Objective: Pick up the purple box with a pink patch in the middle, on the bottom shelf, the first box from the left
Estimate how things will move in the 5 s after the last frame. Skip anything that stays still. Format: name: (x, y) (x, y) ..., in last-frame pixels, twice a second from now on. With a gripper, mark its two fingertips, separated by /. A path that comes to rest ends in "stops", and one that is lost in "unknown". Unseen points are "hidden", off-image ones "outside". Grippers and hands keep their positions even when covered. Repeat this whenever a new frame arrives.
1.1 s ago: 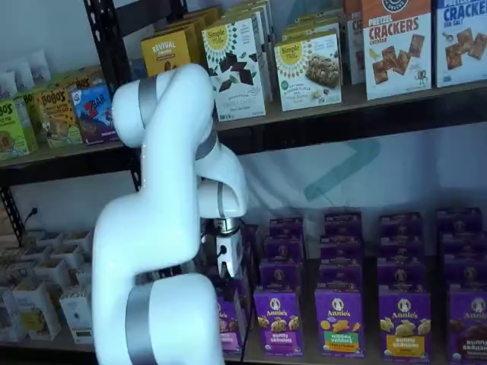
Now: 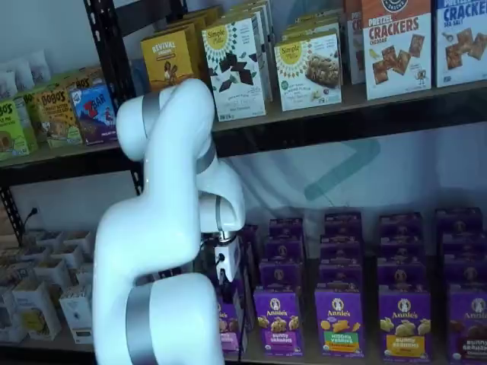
gripper: (229, 299)/(236, 276) (228, 300)/(235, 278) (224, 302)/(232, 280) (222, 307)/(230, 285) (223, 312)/(231, 290) (223, 315)/(231, 293) (224, 314)/(231, 296) (224, 314)/(230, 298) (223, 314)/(229, 298) (224, 314)/(229, 301) (225, 313)/(228, 304)

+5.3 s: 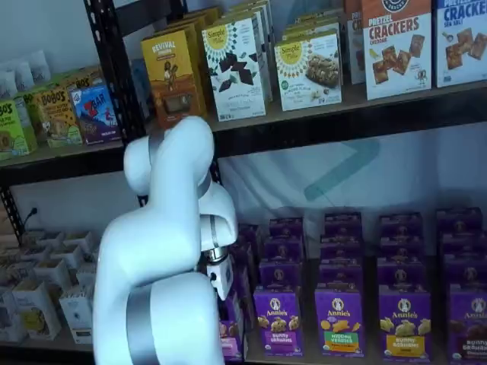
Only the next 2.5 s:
gripper: (225, 314)/(229, 305) (228, 314)/(231, 304) (227, 312)/(231, 302) (224, 307)/(228, 297) (223, 302)/(227, 292) (223, 301)/(227, 292)

